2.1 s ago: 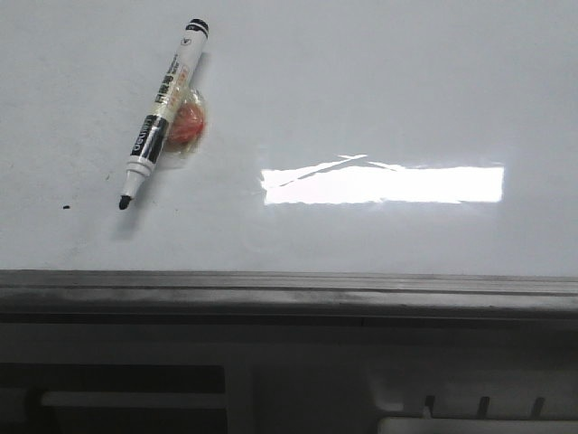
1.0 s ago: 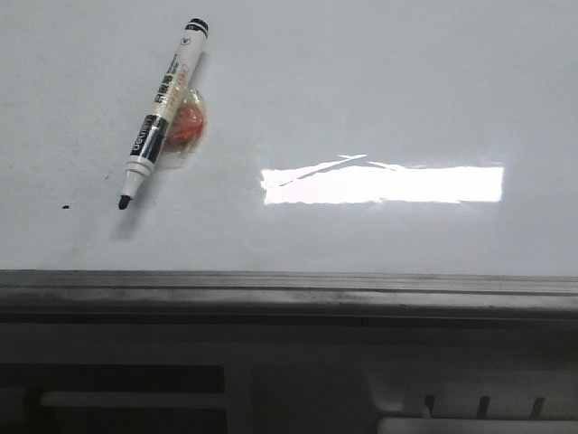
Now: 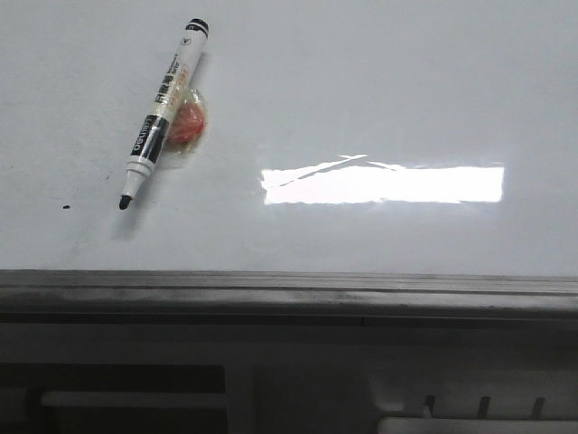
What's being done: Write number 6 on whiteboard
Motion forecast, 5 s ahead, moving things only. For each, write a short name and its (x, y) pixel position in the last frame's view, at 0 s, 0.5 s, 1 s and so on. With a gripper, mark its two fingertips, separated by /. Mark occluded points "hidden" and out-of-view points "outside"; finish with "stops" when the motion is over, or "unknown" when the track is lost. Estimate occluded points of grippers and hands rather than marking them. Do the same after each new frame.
whiteboard marker with taped red magnet: (166, 114) (166, 114) (166, 114) (166, 114) (166, 114) (166, 114) (183, 118) (241, 206) (309, 199) (303, 201) (312, 175)
left gripper: outside outside outside outside (110, 137)/(54, 152) (165, 152)/(110, 163) (177, 179)/(144, 172) (138, 295)/(150, 231) (197, 288)/(213, 222) (193, 286)/(211, 220) (210, 258)/(222, 192)
right gripper: outside outside outside outside outside outside outside outside (576, 50)/(571, 34) (573, 45)/(509, 45) (569, 50)/(508, 50)

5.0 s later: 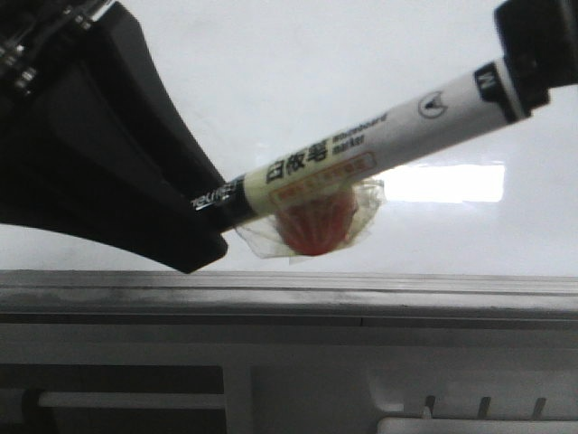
whiteboard marker with taped red magnet: (312, 175) (309, 175) (303, 174) (332, 139) (506, 1) (482, 3) hidden hidden hidden (528, 0) (486, 21)
left gripper: (210, 258)/(222, 192) (208, 257)/(221, 192) (206, 258)/(221, 189) (210, 265)/(231, 176) outside outside outside outside outside outside outside
right gripper: (569, 50)/(508, 50) (413, 132)/(397, 105) (338, 170)/(336, 153) (332, 170)/(331, 152) outside outside outside outside outside outside outside

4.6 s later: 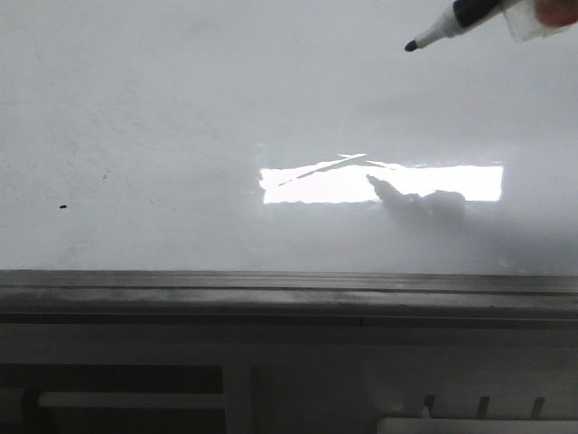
whiteboard marker with taped red magnet: (528, 0) (476, 26) (445, 41) (448, 40) (441, 78) (453, 148) (458, 103) (449, 48) (426, 4) (345, 3) (306, 35)
left gripper: outside outside outside outside outside outside outside outside outside (187, 72)/(210, 5) (221, 115)/(223, 44)
right gripper: outside outside (465, 24)/(472, 14) (466, 24)/(473, 14) (460, 63)/(468, 51) (473, 132)/(480, 119) (481, 99)/(488, 87) outside outside outside outside

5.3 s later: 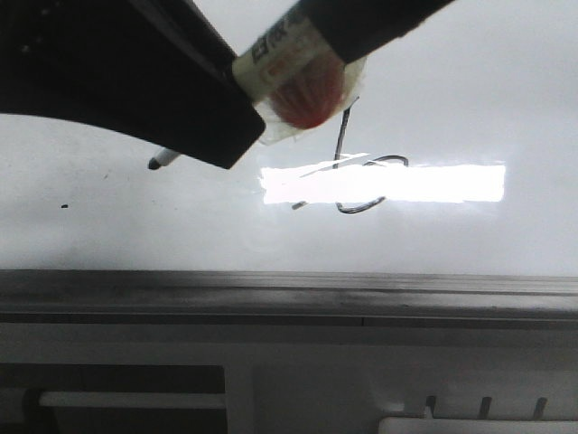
whiteboard marker with taped red magnet: (289, 59) (278, 79) (287, 56) (236, 105) (194, 122) (208, 127) (208, 127) (200, 126) (196, 130) stops
left gripper: (247, 146)/(233, 74) (240, 165)/(230, 89) (255, 156)/(228, 90) (233, 164)/(197, 142) (210, 165)/(167, 161) (229, 167)/(182, 170) (234, 168)/(184, 170) (261, 140)/(176, 163) (233, 72)/(114, 108) outside outside
right gripper: (334, 47)/(309, 14) (323, 65)/(298, 29) outside outside outside outside outside outside outside outside outside

